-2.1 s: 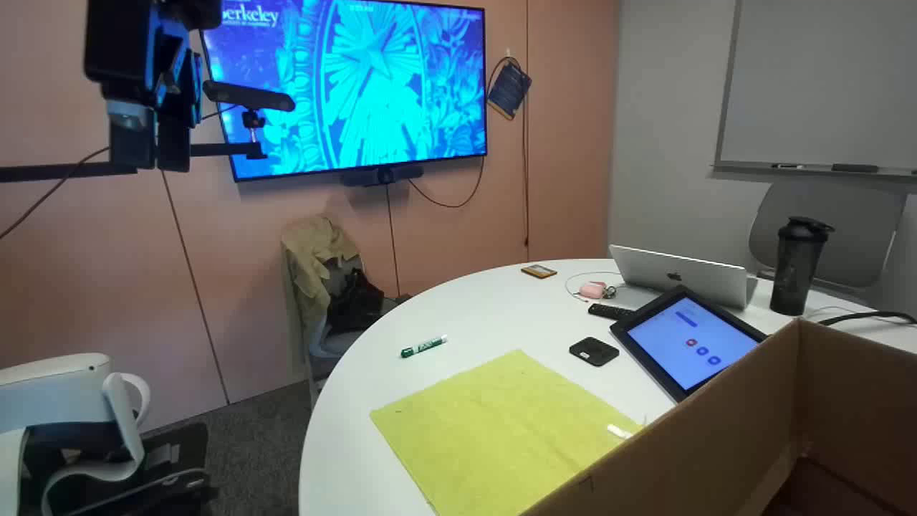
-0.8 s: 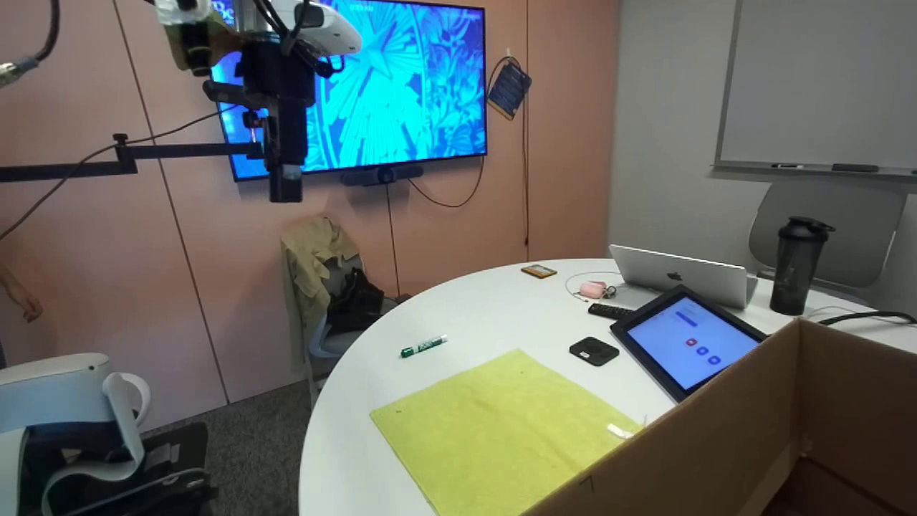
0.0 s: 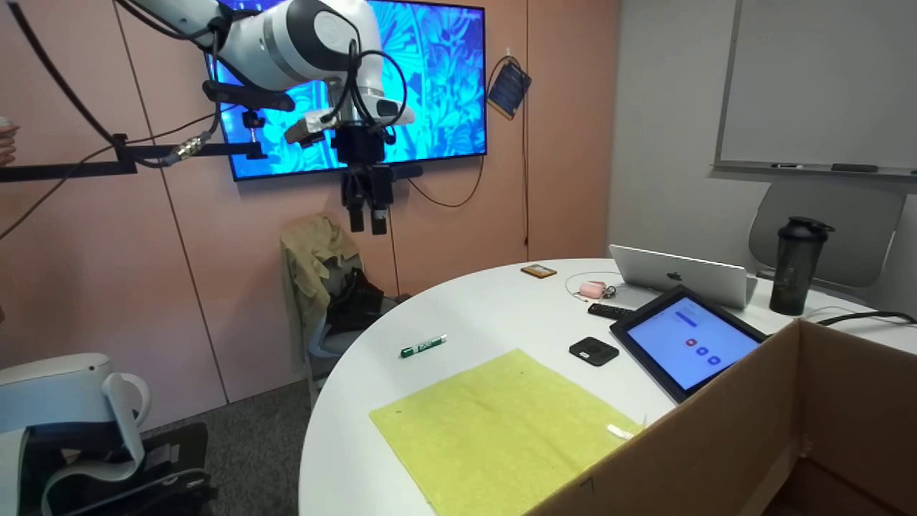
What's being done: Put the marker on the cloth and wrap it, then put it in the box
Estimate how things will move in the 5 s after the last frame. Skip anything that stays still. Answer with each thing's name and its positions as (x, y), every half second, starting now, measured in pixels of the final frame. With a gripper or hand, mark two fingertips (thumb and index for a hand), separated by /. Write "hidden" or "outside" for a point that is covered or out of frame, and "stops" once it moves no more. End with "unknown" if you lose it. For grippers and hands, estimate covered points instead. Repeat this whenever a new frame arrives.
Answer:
green marker: (423, 345) (423, 345) (423, 345) (423, 345) (423, 345) (423, 345) (423, 345) (422, 345) (434, 344) (454, 343) (473, 342)
human hand on the right: (6, 122)/(19, 128) (31, 154)/(54, 160) (71, 189)/(92, 187) (84, 210)/(103, 210) (97, 221)/(117, 221) (112, 233)/(130, 233) (113, 241)/(132, 241) (101, 231)/(118, 232) outside outside outside
gripper: (382, 234)/(361, 232) (400, 265)/(377, 259) (407, 290)/(385, 282) (415, 316)/(398, 303) (419, 334)/(403, 320) (434, 342)/(416, 328) (447, 355)/(427, 340) (443, 348)/(430, 339) (433, 345)/(429, 343) (442, 341)/(437, 338) (485, 337)/(480, 334)

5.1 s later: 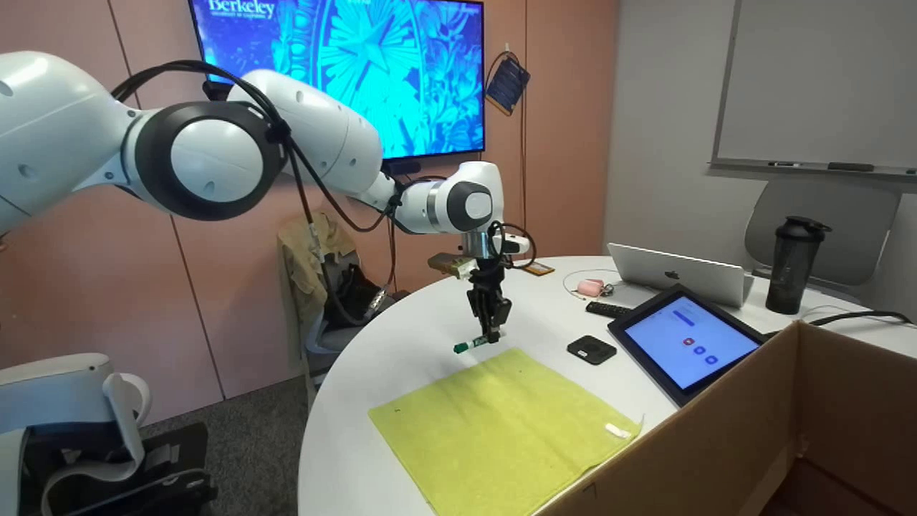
green marker: (479, 341) (487, 375) (496, 409) (489, 425) (489, 426) (489, 426) (489, 426) (489, 426) hidden hidden hidden
gripper: (495, 343)/(490, 340) (520, 377)/(515, 374) (515, 412)/(510, 407) (507, 431)/(503, 426) (511, 432)/(500, 418) (515, 417)/(498, 395) (496, 419)/(484, 392) (451, 477)/(451, 433) (427, 503)/(439, 451) outside/(446, 463) outside/(445, 477)

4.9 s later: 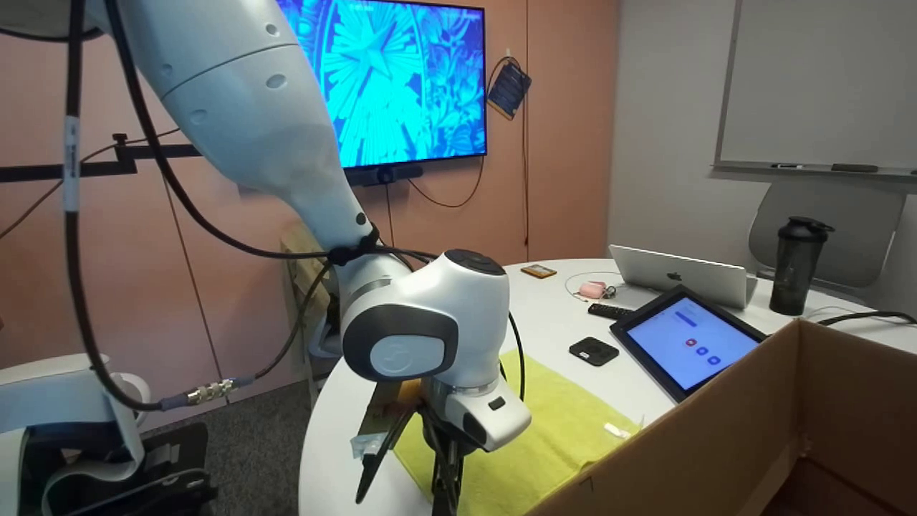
yellow cloth: (499, 436) (499, 436) (499, 436) (498, 434) (497, 425) (496, 416) (492, 409) (476, 405) (463, 401) stops
human hand on the right: outside outside outside outside outside outside outside outside (10, 242)/(33, 249) (3, 198)/(15, 205) (12, 205)/(30, 212)
human hand on the left: outside outside outside outside outside outside outside outside outside (9, 318)/(1, 327) (31, 312)/(22, 322)
gripper: outside/(444, 476) outside/(457, 478) outside/(464, 487) outside/(463, 493) (468, 499)/(464, 489) (460, 468)/(459, 466) (436, 416)/(435, 415) (394, 400)/(393, 399) (387, 419)/(383, 415) (398, 393)/(386, 382) (425, 360)/(410, 347)

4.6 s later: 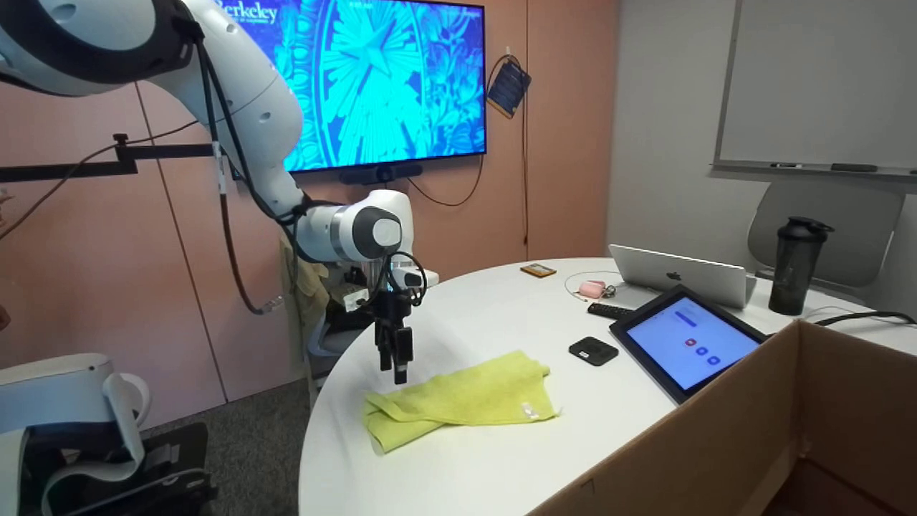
human hand on the right: (1, 189)/(11, 196) (15, 209)/(35, 216) (21, 233)/(48, 242) (21, 255)/(49, 267) (21, 269)/(47, 282) (21, 272)/(47, 287) (20, 276)/(46, 291) (18, 283)/(44, 299) (16, 290)/(42, 306) (13, 296)/(40, 312) (12, 297)/(40, 312)
human hand on the left: (9, 318)/(1, 327) (37, 310)/(27, 321) (40, 309)/(29, 321) (29, 313)/(17, 324) (27, 316)/(16, 326) (29, 317)/(17, 327) outside outside outside outside outside
gripper: (402, 382)/(388, 370) (435, 361)/(420, 348) (478, 367)/(463, 347) (506, 395)/(490, 369) (522, 420)/(504, 391) (522, 431)/(509, 409) (518, 421)/(516, 417) (518, 420)/(517, 419) (520, 423)/(517, 418) (531, 438)/(516, 414) (534, 448)/(514, 414)

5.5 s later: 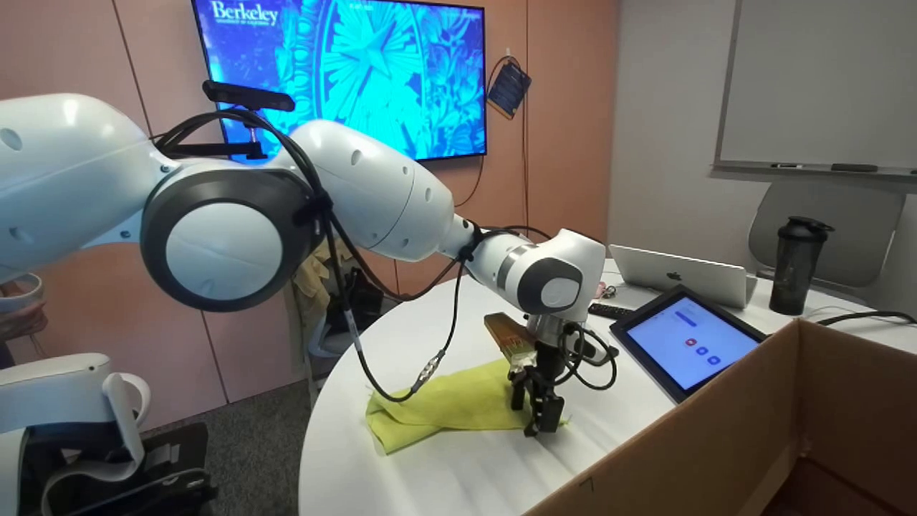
human hand on the right: (14, 290)/(42, 304) (17, 279)/(43, 289) (17, 268)/(40, 278) outside (84, 243)/(105, 248) (86, 239)/(106, 244) outside outside outside outside outside
human hand on the left: outside outside (42, 317)/(30, 329) (42, 316)/(30, 329) (42, 315)/(30, 328) (44, 314)/(33, 327) (54, 313)/(43, 325) (71, 308)/(60, 320) (53, 311)/(42, 323) (15, 320)/(5, 332) (13, 318)/(3, 329)
gripper: (531, 442)/(516, 416) (522, 428)/(519, 422) (516, 415)/(516, 415) (511, 365)/(511, 364) (480, 359)/(479, 358) (472, 375)/(467, 370) (485, 348)/(471, 335) (483, 326)/(457, 314) (460, 342)/(430, 329) (446, 372)/(416, 355) (423, 420)/(390, 396)

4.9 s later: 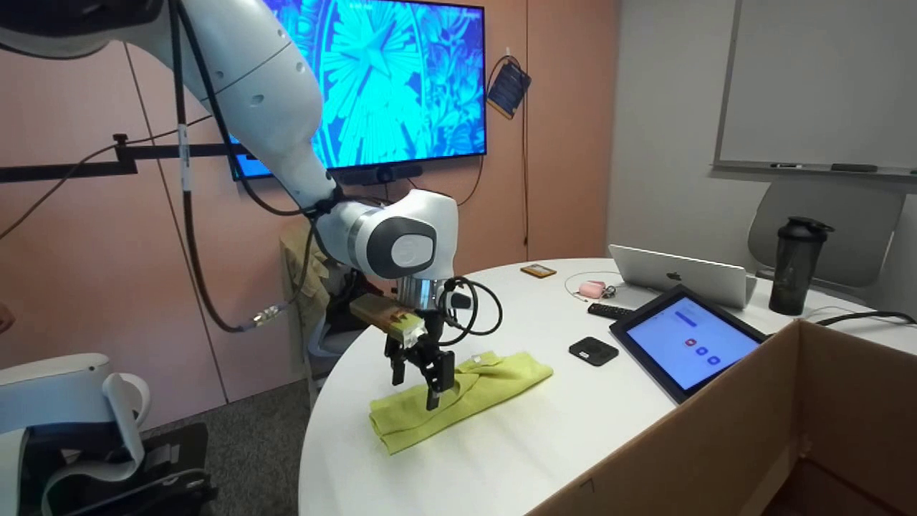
yellow cloth: (460, 398) (460, 398) (460, 398) (460, 398) (460, 398) (460, 398) (460, 398) (460, 398) (464, 396) (487, 381) (502, 373)
human hand on the right: outside outside outside outside outside outside outside outside outside (30, 227)/(52, 232) (63, 234)/(86, 238)
human hand on the left: (13, 318)/(3, 330) (12, 316)/(3, 327) (12, 314)/(3, 325) (13, 313)/(3, 324) (14, 315)/(4, 327) (16, 318)/(6, 329) (16, 318)/(6, 330) (16, 318)/(6, 330) (20, 321)/(10, 333) (52, 316)/(41, 329) (62, 318)/(50, 330)
gripper: (433, 406)/(400, 384) (392, 447)/(358, 422) (384, 449)/(362, 422) (381, 448)/(364, 421) (389, 432)/(356, 415) (412, 429)/(371, 417) (414, 434)/(372, 423) (412, 434)/(376, 425) (407, 429)/(397, 427) (427, 392)/(421, 392) (454, 369)/(449, 369)

